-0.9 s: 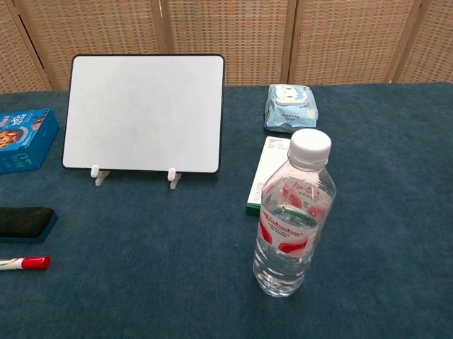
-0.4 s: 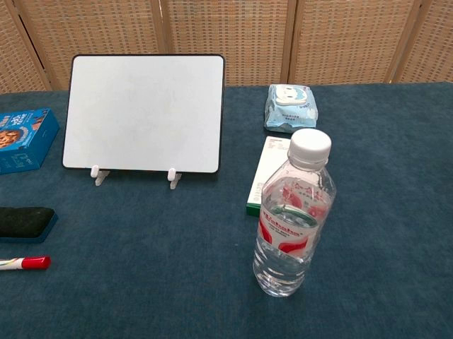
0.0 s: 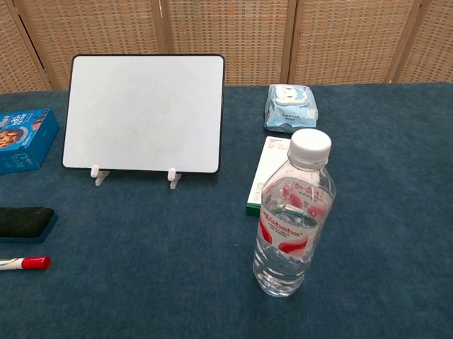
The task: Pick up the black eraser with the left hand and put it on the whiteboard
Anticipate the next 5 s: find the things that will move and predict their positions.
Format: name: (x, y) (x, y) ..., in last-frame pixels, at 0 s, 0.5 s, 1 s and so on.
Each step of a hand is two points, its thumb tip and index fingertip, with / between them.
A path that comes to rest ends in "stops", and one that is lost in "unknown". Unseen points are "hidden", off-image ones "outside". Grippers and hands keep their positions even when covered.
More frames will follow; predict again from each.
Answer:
black eraser with blue base: (22, 225) (22, 225) (22, 225) (22, 225) (22, 225) (22, 225) (22, 225) (22, 225) (22, 224) (23, 216) (30, 175)
silver five-fingered robot hand: outside outside outside (0, 201)/(17, 162) (0, 214)/(20, 174) (0, 227)/(25, 186) (0, 236)/(26, 195) (2, 242)/(31, 203) (5, 244)/(33, 208) (10, 233)/(34, 201) (21, 193)/(42, 159)

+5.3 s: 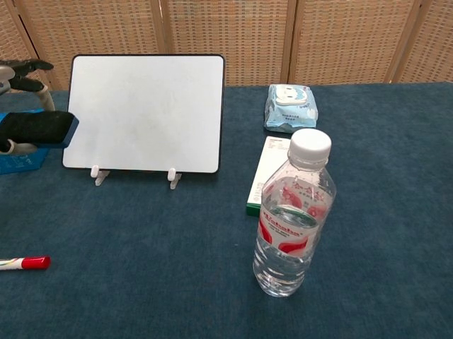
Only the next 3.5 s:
black eraser with blue base: (38, 129) (73, 81) (114, 73) (138, 82) (137, 89) (137, 92) stops
silver five-fingered robot hand: (33, 148)/(50, 113) (71, 100)/(82, 66) (111, 90)/(123, 58) (133, 99)/(146, 68) (131, 105)/(145, 75) (131, 107)/(145, 77) (130, 110)/(145, 77) (127, 112)/(150, 66)

